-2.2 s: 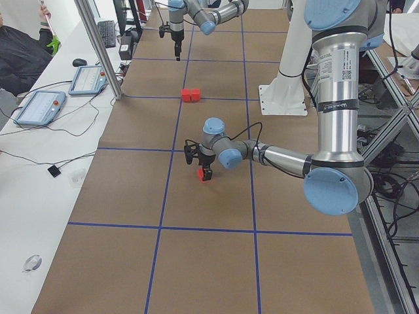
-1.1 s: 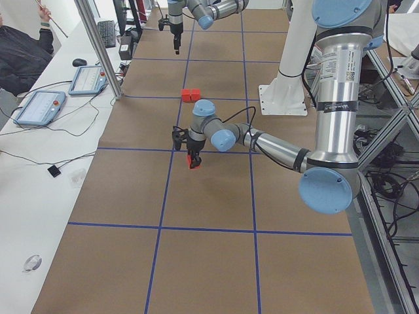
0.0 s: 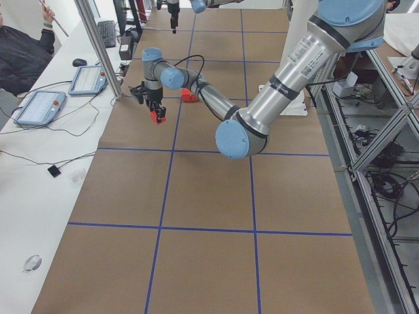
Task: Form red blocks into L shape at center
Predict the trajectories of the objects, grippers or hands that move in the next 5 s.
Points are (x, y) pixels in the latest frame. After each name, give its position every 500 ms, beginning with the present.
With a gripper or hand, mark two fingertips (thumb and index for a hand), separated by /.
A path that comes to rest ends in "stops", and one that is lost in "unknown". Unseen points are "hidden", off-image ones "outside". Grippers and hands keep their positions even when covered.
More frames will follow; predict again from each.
red block: (158, 116) (167, 107) (174, 104) (179, 102) (178, 103) (178, 102) (180, 100) (181, 98) (182, 98) stops
robot's left gripper: (159, 122)/(153, 117) (171, 112)/(163, 109) (183, 103)/(174, 103) (184, 105)/(176, 106) (184, 106)/(175, 106) (183, 106)/(174, 105) (185, 104)/(176, 104) (186, 102)/(178, 102) stops
robot's right gripper: (175, 34)/(176, 27) (174, 24)/(175, 18) (179, 23)/(179, 18) stops

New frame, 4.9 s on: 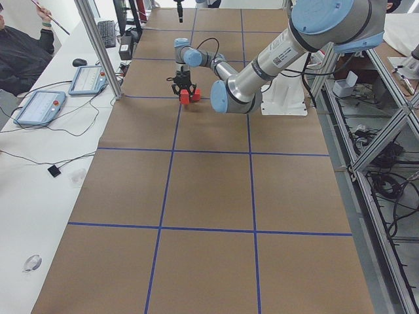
person's hand: (39, 9)/(43, 8) (36, 8)/(38, 7) (32, 8)/(34, 5) (29, 7)/(31, 5) stops

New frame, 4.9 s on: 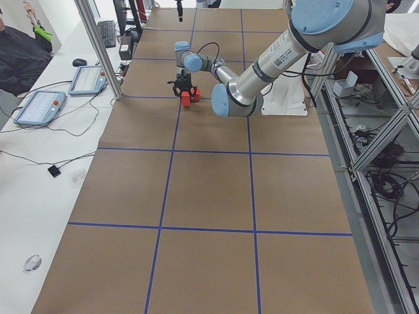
robot's left gripper: (190, 102)/(182, 102) (190, 103)/(182, 102) (193, 102)/(180, 102) (194, 102)/(179, 102) (194, 102)/(180, 101) (194, 98)/(179, 98) (196, 99)/(182, 97) (196, 106)/(186, 104) (192, 109)/(192, 109) stops

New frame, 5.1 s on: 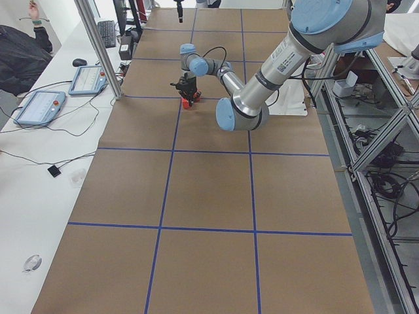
robot's left gripper: (191, 106)/(191, 106) (188, 104)/(188, 104) (188, 104)/(187, 104) (187, 103)/(187, 103) (178, 104)/(178, 104) (166, 107)/(166, 106) (159, 117)/(153, 108) (157, 155)/(159, 140) (157, 190)/(164, 172) (161, 221)/(170, 200) (160, 246)/(169, 223)
robot's right gripper: (181, 23)/(180, 18) (181, 23)/(180, 18) (181, 23)/(180, 18) (181, 23)/(180, 18) (181, 23)/(180, 18) (180, 19)/(179, 13) (183, 16)/(181, 9) (183, 13)/(182, 6) (187, 6)/outside (193, 0)/outside (198, 1)/outside

